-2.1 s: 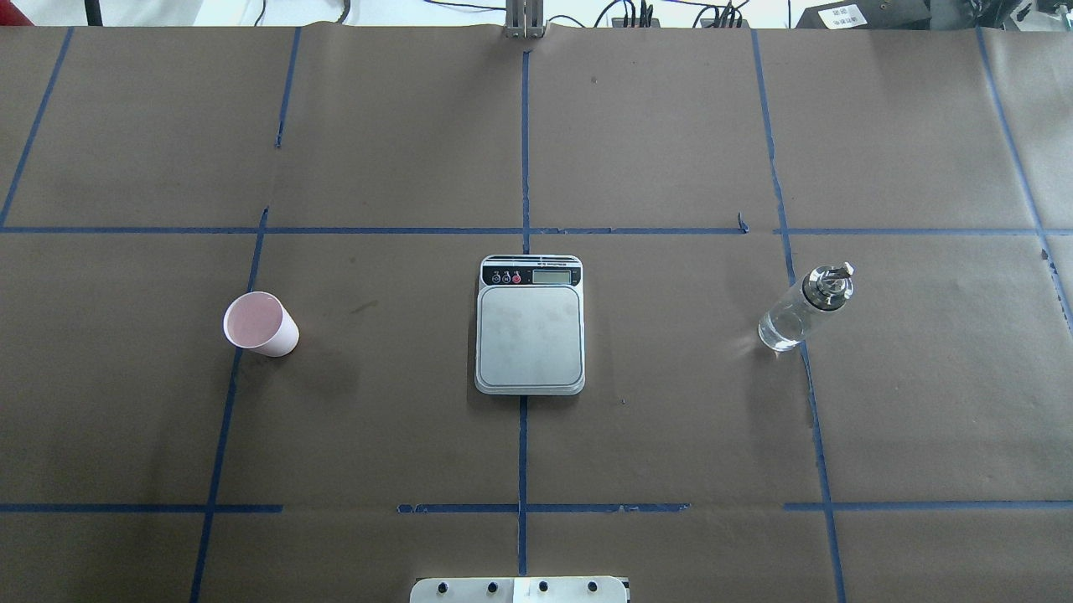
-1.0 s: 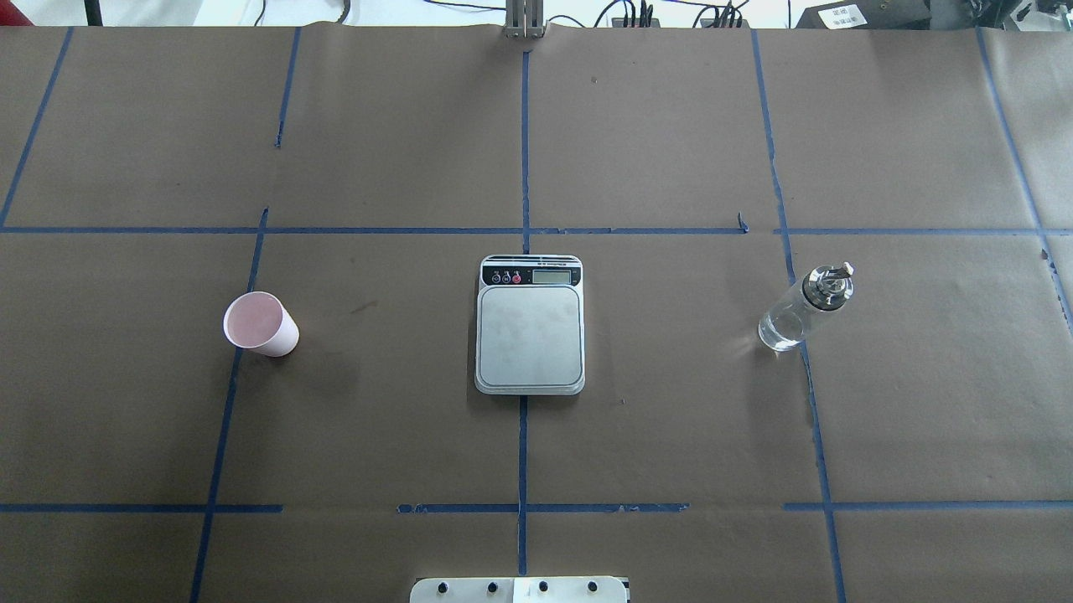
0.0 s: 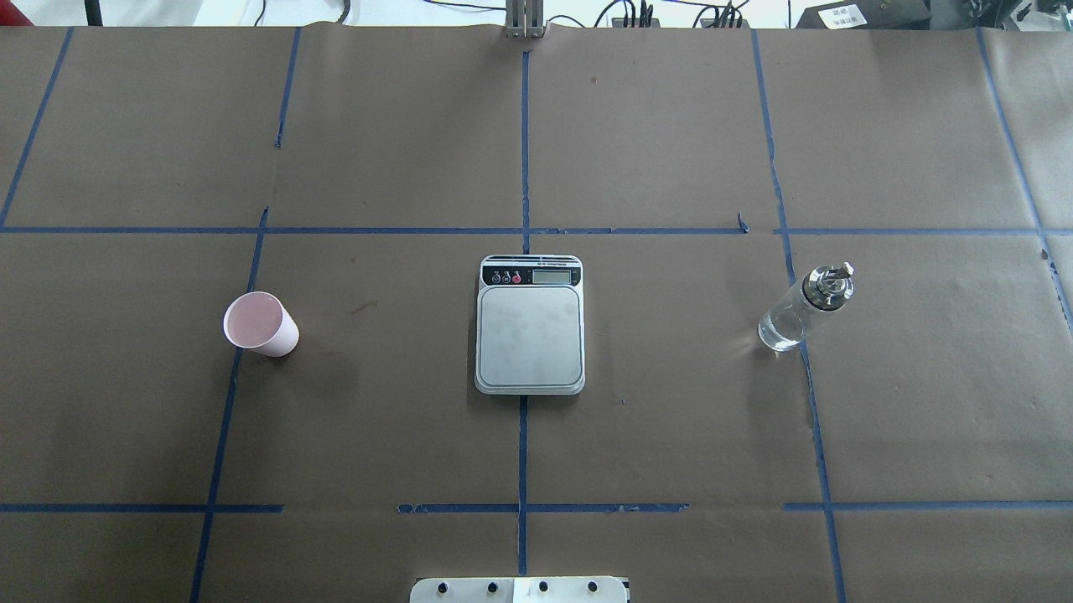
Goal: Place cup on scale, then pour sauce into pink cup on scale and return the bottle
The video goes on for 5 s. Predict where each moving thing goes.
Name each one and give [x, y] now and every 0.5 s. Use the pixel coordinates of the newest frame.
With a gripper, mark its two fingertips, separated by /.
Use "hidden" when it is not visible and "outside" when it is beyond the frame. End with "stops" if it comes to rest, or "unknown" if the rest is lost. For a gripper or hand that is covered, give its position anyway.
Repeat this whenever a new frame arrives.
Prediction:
robot's left gripper: outside outside outside [34, 219]/[92, 226] [66, 231]/[126, 238] [94, 242]/[155, 249] [130, 261]/[189, 268] [177, 285]/[236, 290] [190, 300]/[248, 306] [203, 312]/[252, 318] [228, 318]/[234, 319]

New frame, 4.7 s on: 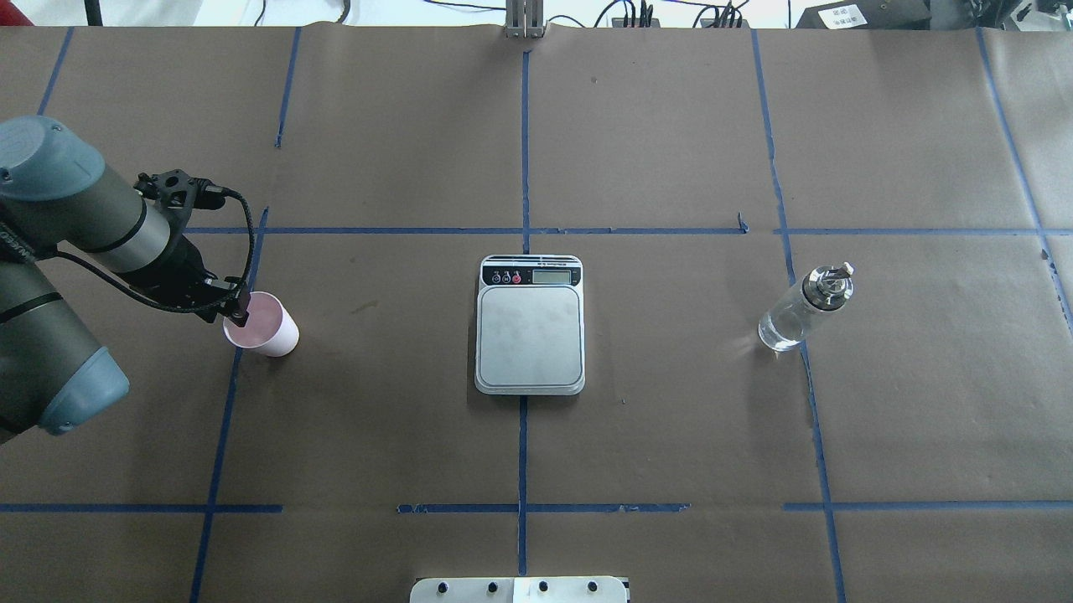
pink cup: [261, 325] [267, 315] [272, 305] [327, 275] [395, 250] [444, 251] [491, 283] [519, 301] [528, 304] stops
robot's left gripper: [213, 315]/[246, 319] [232, 318]/[234, 318] [239, 307]/[241, 307] [289, 273]/[291, 273] [364, 250]/[366, 249] [424, 254]/[426, 254] [468, 289]/[470, 289] [492, 299]/[494, 299] [499, 302]/[501, 302] [499, 307]/[502, 307] [502, 310]/[505, 310]
robot's right gripper: outside outside outside outside outside outside outside [1069, 263]/outside stops

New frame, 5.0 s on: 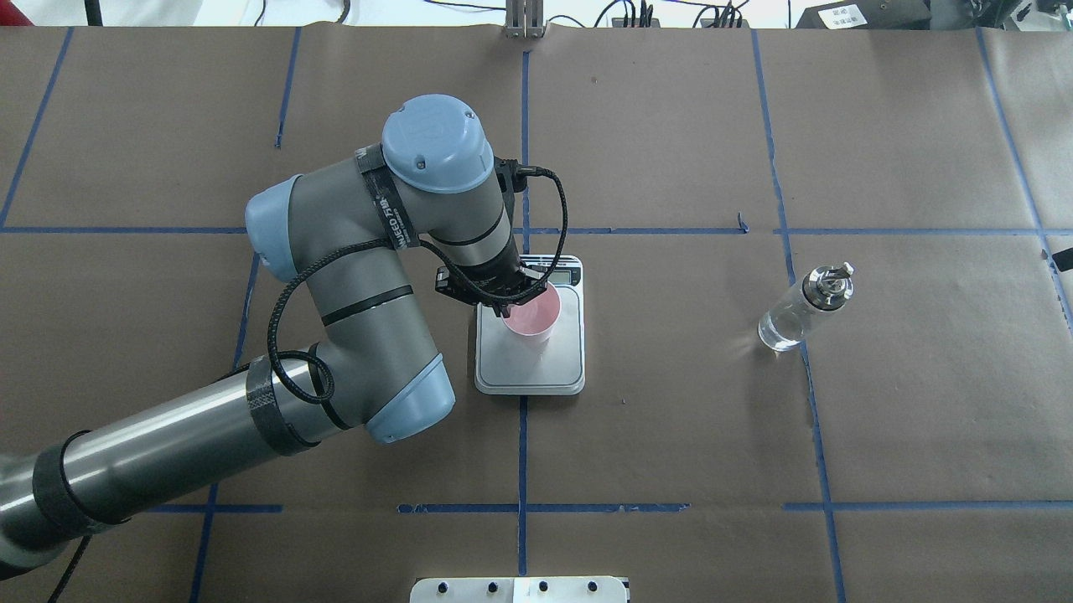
robot's left gripper: [502, 310]/[505, 310] [496, 310]/[520, 310] [471, 293]/[525, 294] [445, 251]/[502, 249] [416, 218]/[474, 214] [308, 160]/[365, 162] [195, 115]/[253, 128] [176, 105]/[235, 119] [165, 98]/[227, 112] stops
robot's right gripper: [1062, 266]/outside [1058, 266]/outside [999, 262]/[1051, 255] [905, 283]/[965, 282] [806, 361]/[871, 358] [778, 382]/[845, 378] [780, 362]/[848, 361] [773, 347]/[840, 347] [771, 343]/[835, 344] [772, 344]/[836, 343] [769, 335]/[834, 333]

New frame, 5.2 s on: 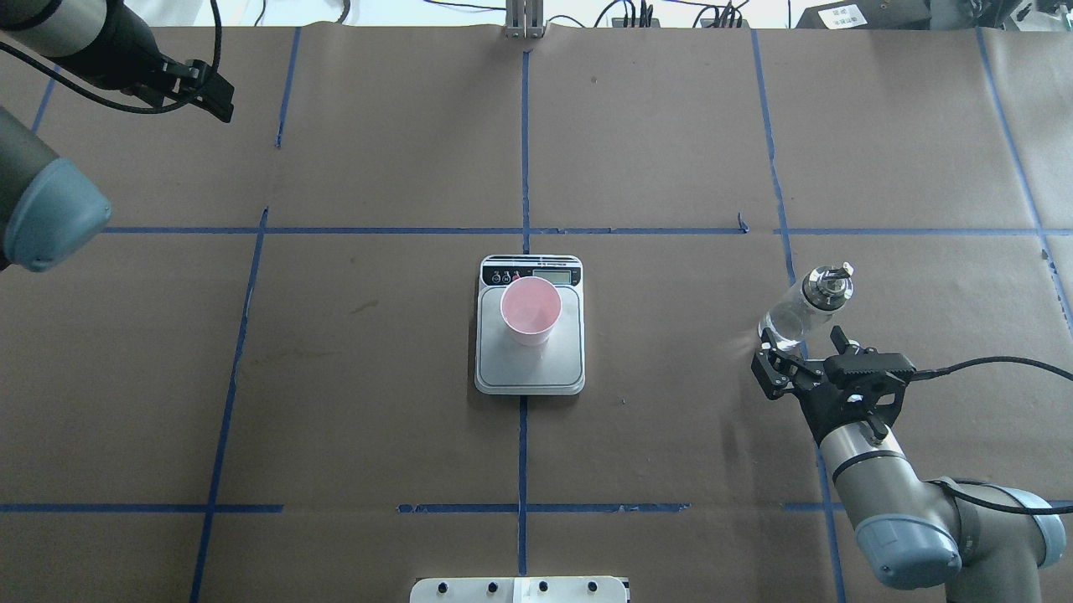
clear glass bottle with metal spout: [805, 308] [805, 308] [805, 308] [805, 306] [800, 302] [761, 294] [723, 286] [694, 275] [674, 266] [675, 262] [663, 256]
robot's right gripper: [767, 329]/[831, 327] [766, 314]/[831, 312] [756, 309]/[820, 308] [762, 304]/[824, 303] [767, 296]/[811, 294] [731, 287]/[776, 281] [694, 288]/[740, 275] [663, 277]/[709, 260] [661, 258]/[704, 234] [677, 261]/[704, 228] [661, 257]/[677, 221]

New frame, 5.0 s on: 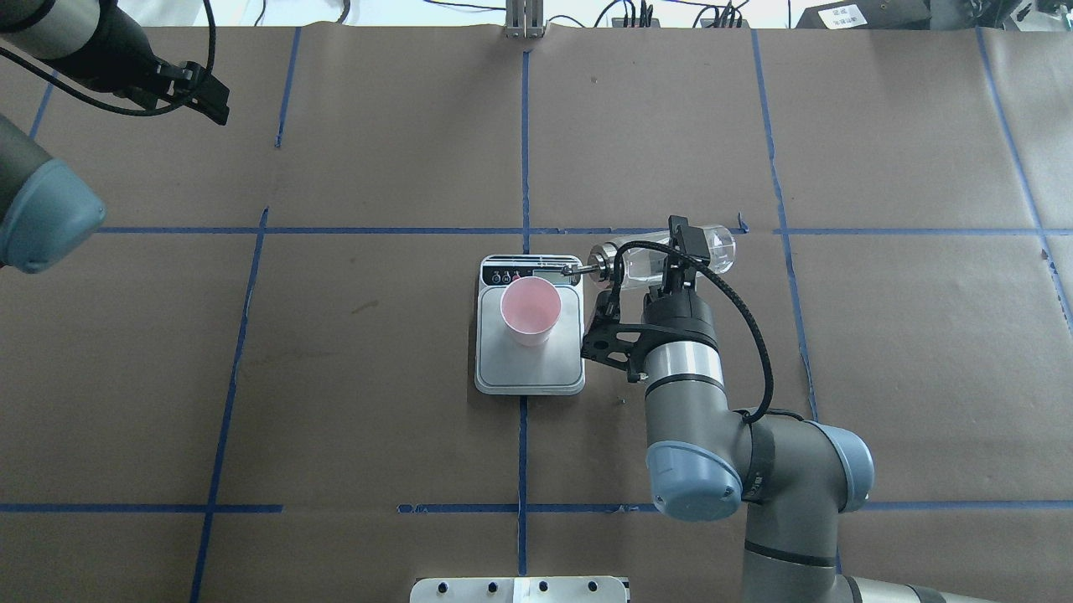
clear glass bottle with metal spout: [662, 256] [661, 255] [659, 248] [653, 240] [648, 232] [650, 231] [652, 237] [655, 243] [649, 255] [650, 267] [690, 274]
robot's right gripper: [661, 257]/[677, 221] [665, 255]/[674, 219] [668, 246]/[668, 211] [666, 238]/[659, 203] [663, 228]/[650, 194] [667, 224]/[652, 191] [667, 231]/[661, 198] [665, 237]/[667, 204] [650, 256]/[674, 226] [635, 267]/[676, 246] [663, 266]/[711, 261]

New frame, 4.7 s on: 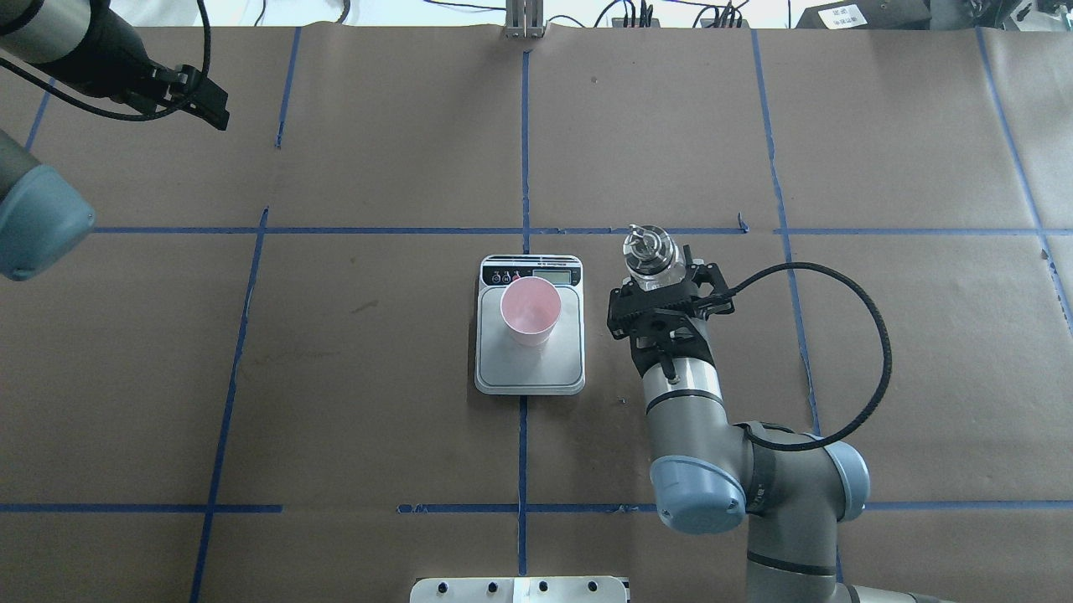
clear glass bottle with metal spout: [657, 270] [719, 277] [763, 286] [804, 295] [814, 305] [807, 313] stops
robot's left gripper: [157, 108]/[224, 121] [157, 108]/[224, 121] [158, 107]/[225, 121] [158, 106]/[225, 119] [158, 105]/[225, 119] [155, 102]/[223, 116] [153, 101]/[221, 115] [152, 101]/[221, 115] [151, 102]/[220, 116] [136, 119]/[202, 137] [109, 140]/[170, 163]
robot's right gripper: [639, 265]/[686, 252] [691, 267]/[737, 267] [756, 276]/[801, 281] [784, 285]/[829, 290] [782, 291]/[827, 296] [775, 300]/[820, 305] [761, 313]/[825, 319] [756, 335]/[820, 339] [775, 371]/[840, 372] [833, 402]/[898, 400] [890, 402]/[956, 398]

